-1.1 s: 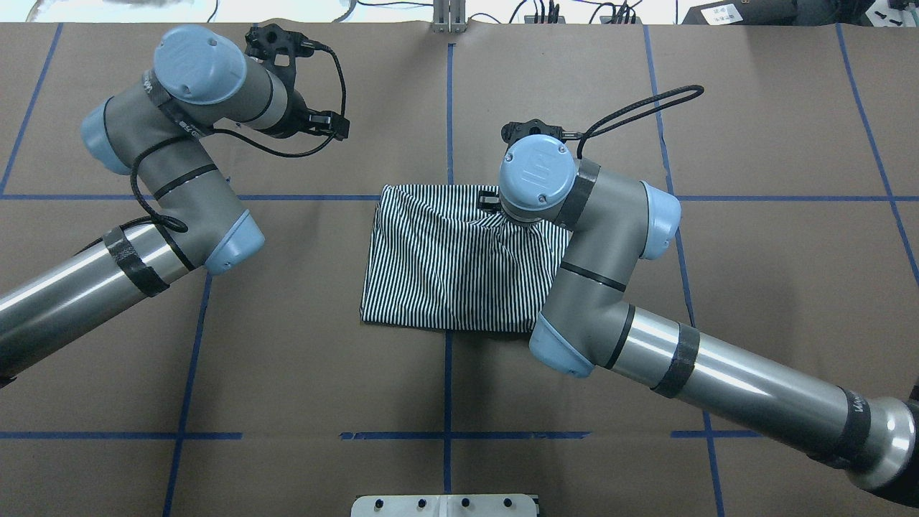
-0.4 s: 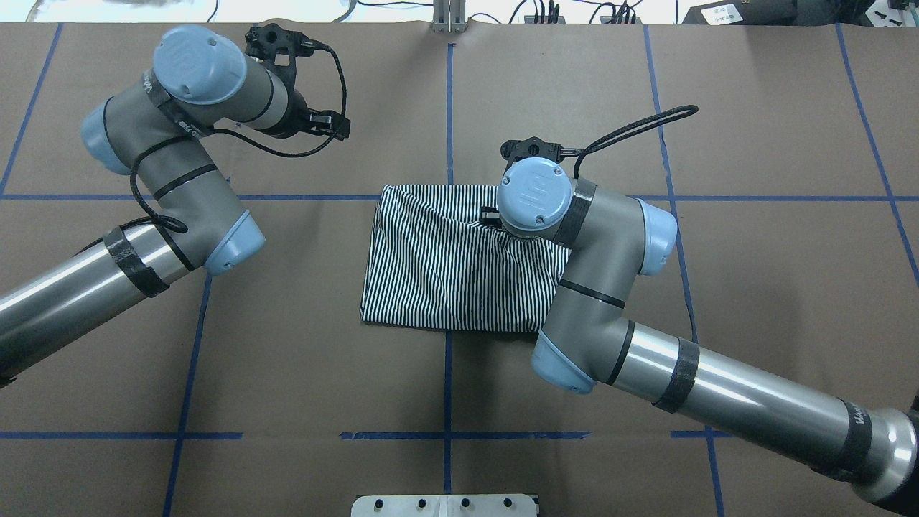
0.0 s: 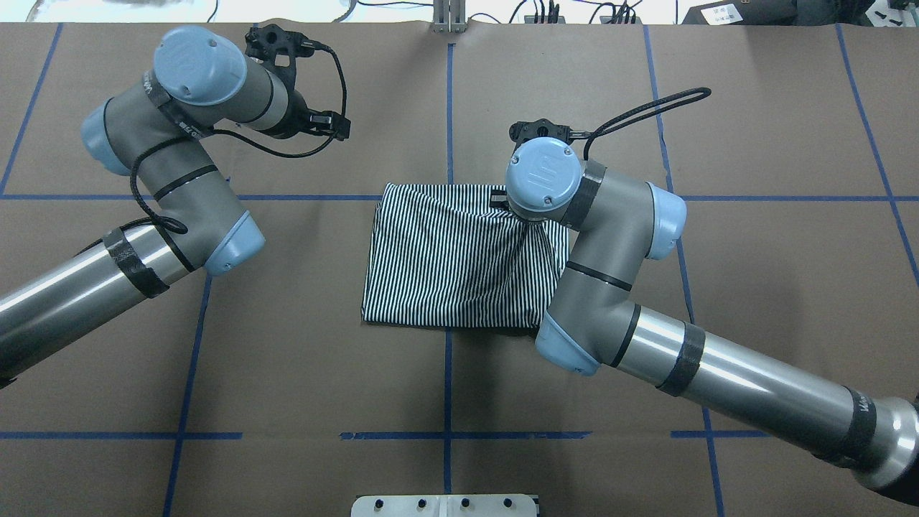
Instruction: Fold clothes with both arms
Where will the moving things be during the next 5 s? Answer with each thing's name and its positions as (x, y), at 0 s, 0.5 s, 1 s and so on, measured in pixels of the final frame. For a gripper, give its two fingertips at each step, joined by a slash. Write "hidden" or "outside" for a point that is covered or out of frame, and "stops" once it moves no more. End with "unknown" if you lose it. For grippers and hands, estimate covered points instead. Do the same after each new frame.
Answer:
robot's left gripper: (292, 128)/(342, 134) (293, 130)/(342, 137) (293, 130)/(342, 137) (254, 146)/(306, 154) (87, 153)/(147, 177) outside outside outside outside outside outside
robot's right gripper: (527, 211)/(528, 211) (539, 201)/(542, 201) (517, 184)/(560, 186) (574, 169)/(631, 167) (794, 172)/(854, 156) outside outside outside stops

